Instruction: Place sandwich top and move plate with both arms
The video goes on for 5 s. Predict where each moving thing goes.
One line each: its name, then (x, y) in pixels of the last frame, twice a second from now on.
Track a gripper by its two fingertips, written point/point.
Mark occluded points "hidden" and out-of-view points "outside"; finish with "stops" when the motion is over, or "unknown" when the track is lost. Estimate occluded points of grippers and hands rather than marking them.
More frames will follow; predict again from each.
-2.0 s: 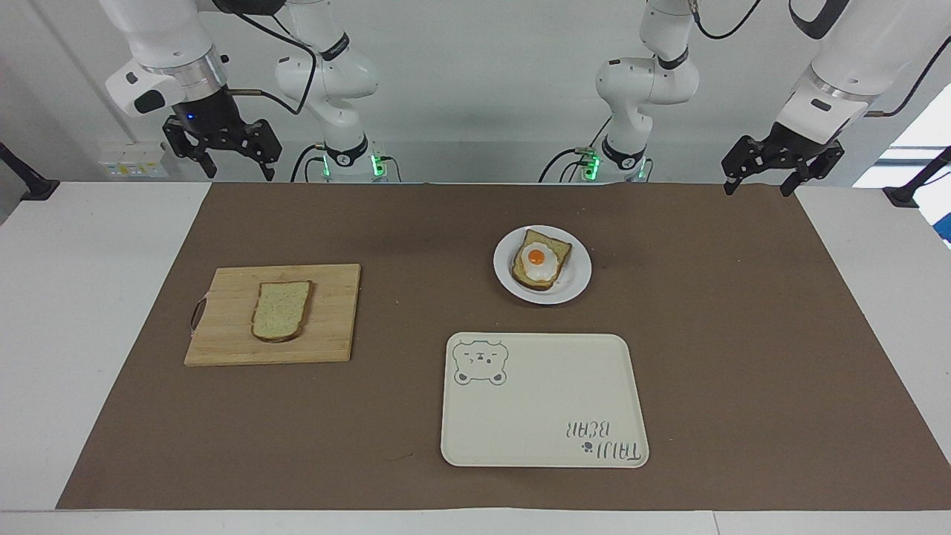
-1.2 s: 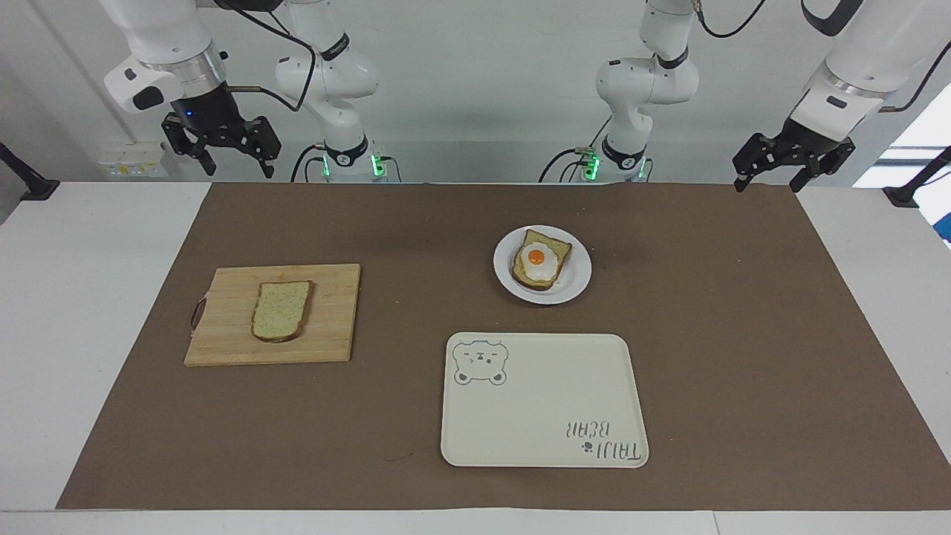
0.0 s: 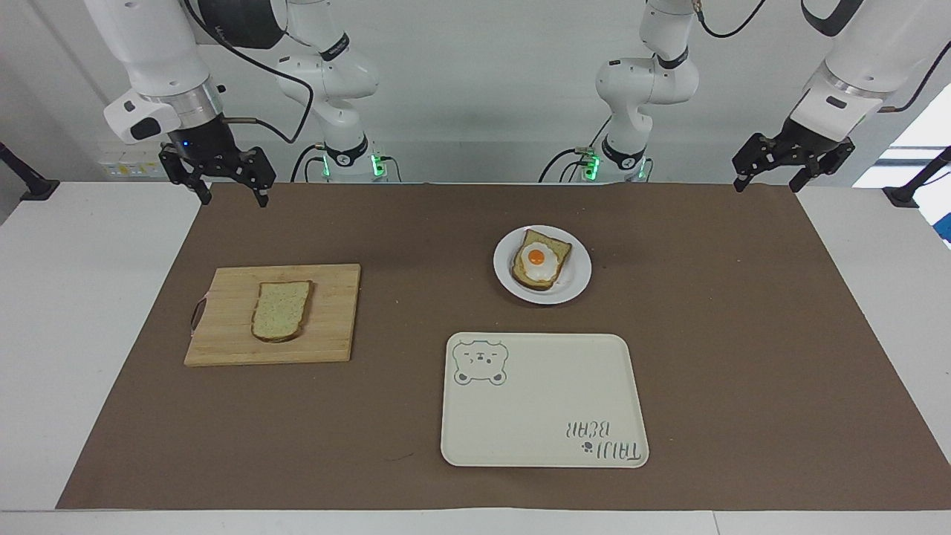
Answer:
plain bread slice: (281, 311) (281, 311) (281, 311) (281, 311) (281, 311) (281, 311) (281, 311) (282, 311) (283, 311) (286, 308) (295, 295)
robot's right gripper: (209, 201)/(262, 204) (203, 247)/(255, 247) (211, 289)/(259, 288) (227, 309)/(271, 306) (232, 319)/(272, 313) (240, 319)/(279, 313) (255, 320)/(271, 318) (258, 319)/(264, 319) (259, 319)/(262, 319) (261, 314)/(264, 314) (264, 299)/(267, 298)

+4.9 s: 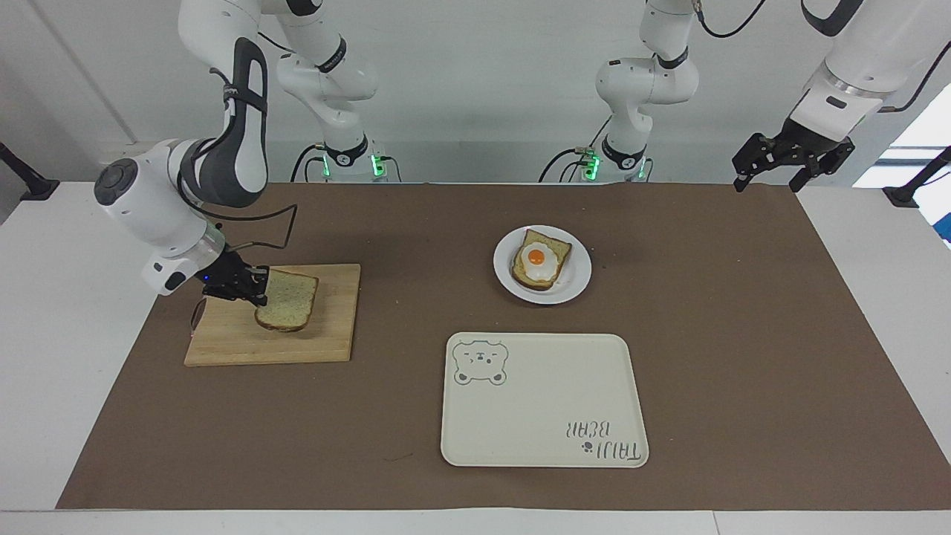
plain bread slice: (287, 300) (324, 279) (383, 269) (433, 257) (485, 243) (527, 238) (545, 244) (545, 246) (547, 250) stops
robot's right gripper: (260, 303)/(263, 303) (298, 283)/(301, 282) (359, 273)/(361, 272) (410, 261)/(413, 260) (462, 246)/(465, 245) (504, 239)/(507, 238) (526, 247)/(529, 246) (526, 250)/(528, 249) (526, 257)/(529, 256) (527, 257)/(530, 256) (494, 273)/(524, 261)

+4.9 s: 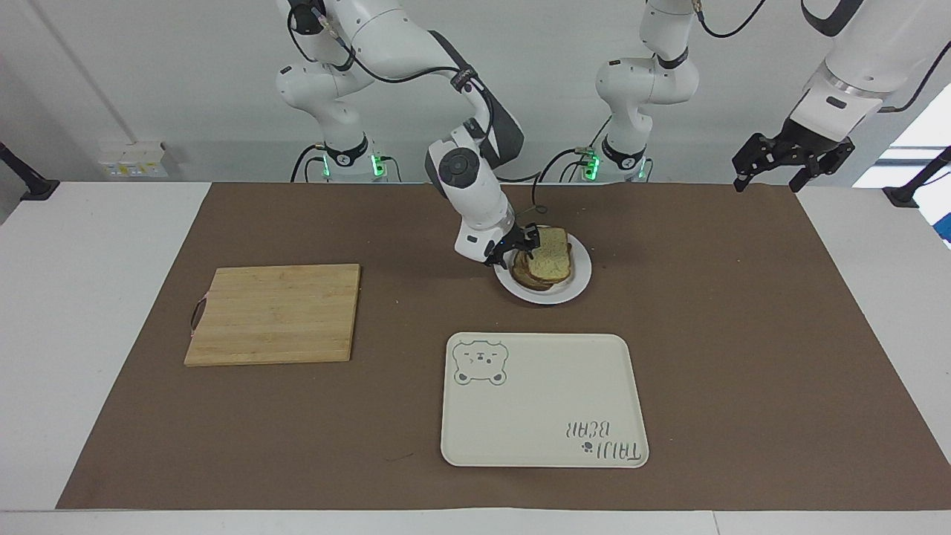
robot's left gripper: (742, 187)/(793, 187) (742, 187)/(793, 187) (742, 187)/(793, 187) (742, 187)/(793, 187) (726, 184)/(776, 184) (682, 221)/(723, 223) (661, 230)/(698, 236) (652, 234)/(678, 249) (614, 234)/(631, 253) (583, 242)/(601, 261) (573, 253)/(584, 265)
robot's right gripper: (505, 267)/(529, 258) (433, 283)/(474, 271) (379, 273)/(425, 264) (333, 242)/(383, 237) (297, 217)/(349, 215) (274, 194)/(328, 195) (224, 160)/(278, 165) (192, 148)/(242, 156) (203, 172)/(255, 177) (217, 171)/(270, 176) (215, 174)/(270, 178)

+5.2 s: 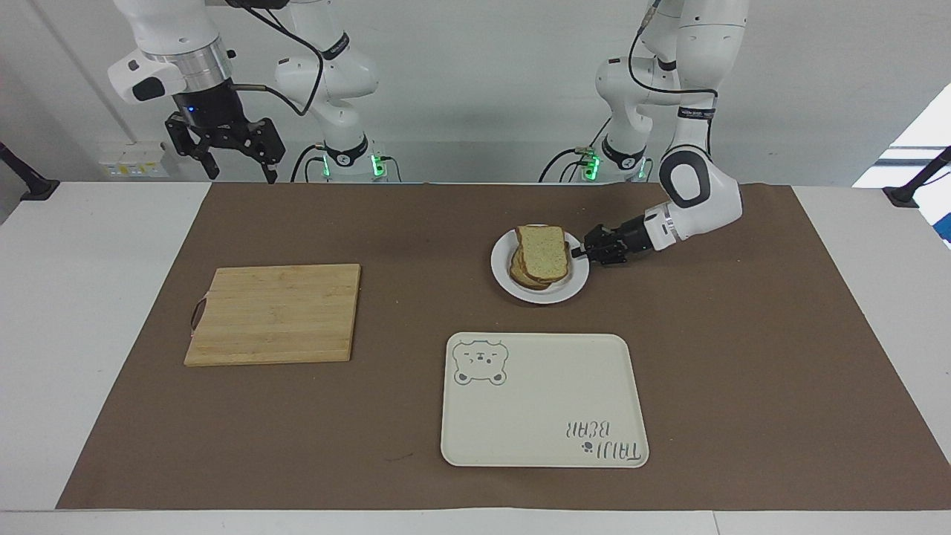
plain bread slice: (542, 253) (540, 251) (553, 258) (552, 284) (551, 323) (561, 363) (563, 375) stops
round white plate: (539, 265) (538, 263) (550, 270) (548, 297) (546, 338) (556, 378) (560, 391) stops
toast with fried egg: (538, 260) (537, 259) (548, 266) (546, 292) (545, 332) (555, 372) (559, 384) stops
robot's left gripper: (574, 256)/(580, 263) (577, 259)/(578, 260) (591, 263)/(592, 263) (599, 287)/(600, 287) (594, 328)/(594, 329) (606, 368)/(607, 369) (606, 378)/(607, 379) (621, 372)/(634, 384) (656, 355)/(680, 366) (683, 345)/(718, 351) (717, 324)/(764, 322)

